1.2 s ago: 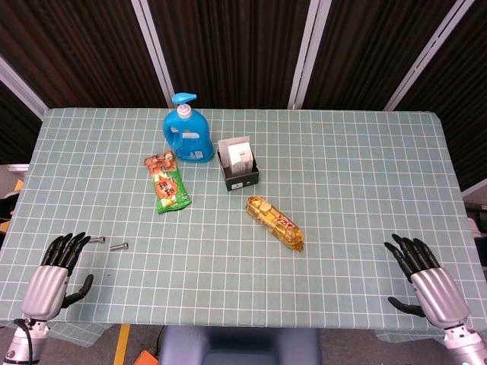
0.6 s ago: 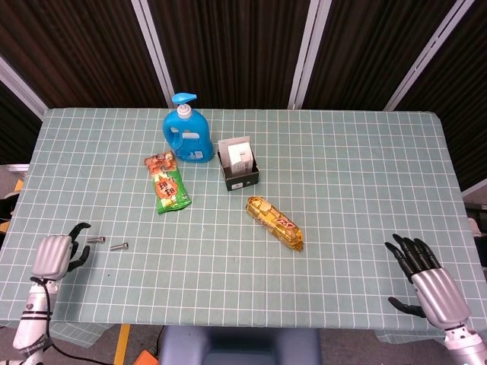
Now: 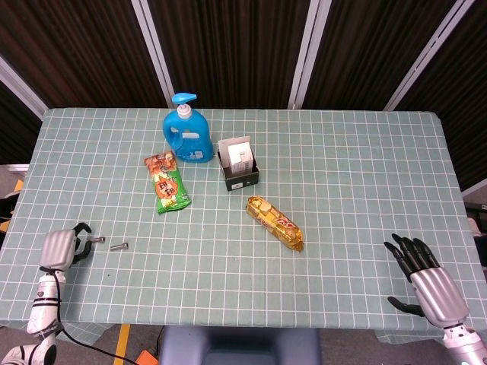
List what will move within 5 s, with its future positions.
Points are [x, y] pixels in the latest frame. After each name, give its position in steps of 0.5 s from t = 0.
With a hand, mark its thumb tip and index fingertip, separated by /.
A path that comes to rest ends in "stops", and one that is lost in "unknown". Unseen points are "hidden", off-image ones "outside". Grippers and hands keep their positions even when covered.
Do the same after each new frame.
silver metal bolt: [97, 240] [97, 240] [97, 240] [97, 236] [100, 234] stops
left robot hand: [90, 242]/[91, 231] [90, 246]/[90, 237] [91, 244]/[90, 239] [91, 240]/[89, 235] [96, 237]/[94, 232] [100, 237]/[99, 231] [100, 237]/[100, 227] [99, 243]/[99, 229] [104, 257]/[103, 244] [109, 256]/[107, 245] [114, 254]/[113, 245]

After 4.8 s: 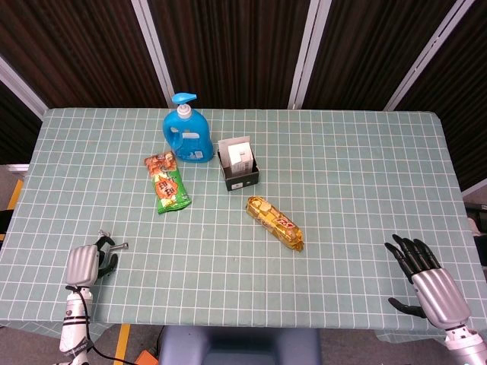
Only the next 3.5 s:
left robot hand: [115, 255]/[113, 244] [114, 253]/[113, 245] [115, 251]/[113, 246] [113, 250]/[111, 246] [116, 251]/[115, 246] [117, 252]/[116, 246] [113, 250]/[113, 239] [85, 280]/[81, 247]

